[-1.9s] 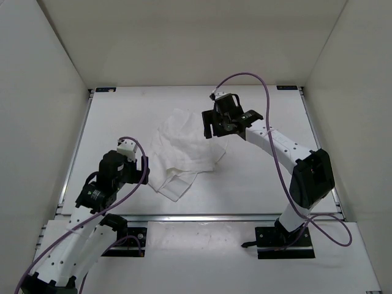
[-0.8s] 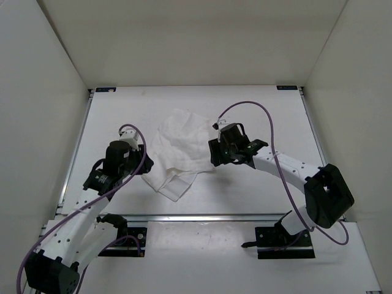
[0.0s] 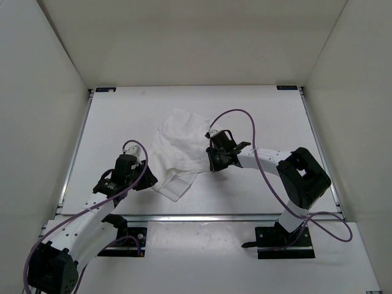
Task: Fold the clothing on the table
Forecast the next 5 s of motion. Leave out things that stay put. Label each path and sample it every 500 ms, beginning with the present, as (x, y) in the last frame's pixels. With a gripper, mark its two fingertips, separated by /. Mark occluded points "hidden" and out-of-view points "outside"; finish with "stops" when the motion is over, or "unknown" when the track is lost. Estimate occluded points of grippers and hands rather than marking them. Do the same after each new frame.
white pleated skirt: (183, 152) (183, 152) (181, 151) (181, 146) (186, 129) (178, 111) (185, 129) (190, 142) (190, 142) (191, 142) (194, 147)
robot's left gripper: (151, 181)/(158, 179) (152, 188)/(159, 186) (155, 186)/(155, 186) (154, 146)/(154, 146) (143, 92)/(143, 92) (151, 68)/(151, 68) (160, 151)/(164, 150) (156, 184)/(162, 183) (154, 184)/(163, 181) (163, 179)/(163, 179) (162, 173)/(162, 173)
robot's right gripper: (212, 169)/(212, 169) (210, 169)/(211, 169) (209, 169)/(210, 169) (213, 147)/(214, 147) (235, 106)/(236, 106) (219, 84)/(220, 83) (232, 154)/(236, 154) (233, 175)/(241, 175) (229, 174)/(237, 174) (230, 172)/(230, 172) (236, 169)/(236, 169)

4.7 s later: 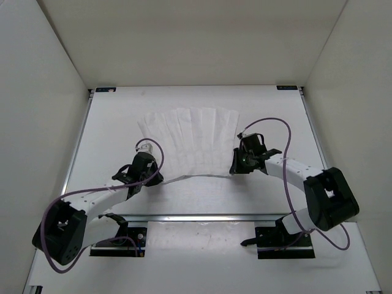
white pleated skirt: (191, 142) (196, 150) (200, 158) (200, 151) (202, 142) (204, 142) (205, 142) (206, 141) (209, 141) (210, 144) (211, 146)
robot's left gripper: (162, 177)/(162, 177) (161, 178)/(161, 178) (161, 170)/(161, 170) (162, 142)/(162, 142) (163, 134)/(164, 134) (153, 122)/(161, 116) (157, 154)/(166, 149) (164, 154)/(168, 152) (170, 155)/(170, 155) (171, 155)/(171, 155) (170, 159)/(170, 159)
robot's right gripper: (231, 172)/(231, 172) (238, 178)/(238, 178) (246, 187)/(246, 187) (241, 144)/(241, 144) (241, 138)/(241, 138) (246, 120)/(254, 125) (248, 151)/(257, 157) (252, 143)/(252, 143) (247, 141)/(247, 141) (252, 154)/(252, 154) (249, 162)/(258, 167)

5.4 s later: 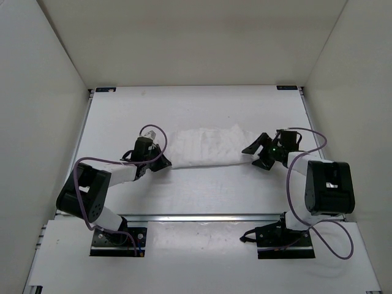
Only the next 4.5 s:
white pleated skirt: (211, 148) (213, 148) (205, 146) (198, 149) (194, 151) (191, 152) (189, 152) stops
robot's left gripper: (170, 164)/(170, 164) (170, 165)/(170, 165) (176, 167)/(176, 167) (175, 166)/(175, 166) (175, 166)/(175, 166) (165, 168)/(171, 165) (155, 162)/(161, 158) (149, 163)/(155, 159) (149, 159)/(160, 154) (151, 162)/(167, 159)
robot's right gripper: (243, 152)/(252, 162) (251, 156)/(252, 157) (241, 134)/(241, 135) (202, 145)/(202, 145) (182, 153)/(182, 153) (175, 162)/(182, 160) (182, 145)/(182, 145) (171, 161)/(171, 161) (202, 135)/(204, 134) (217, 147)/(219, 147)

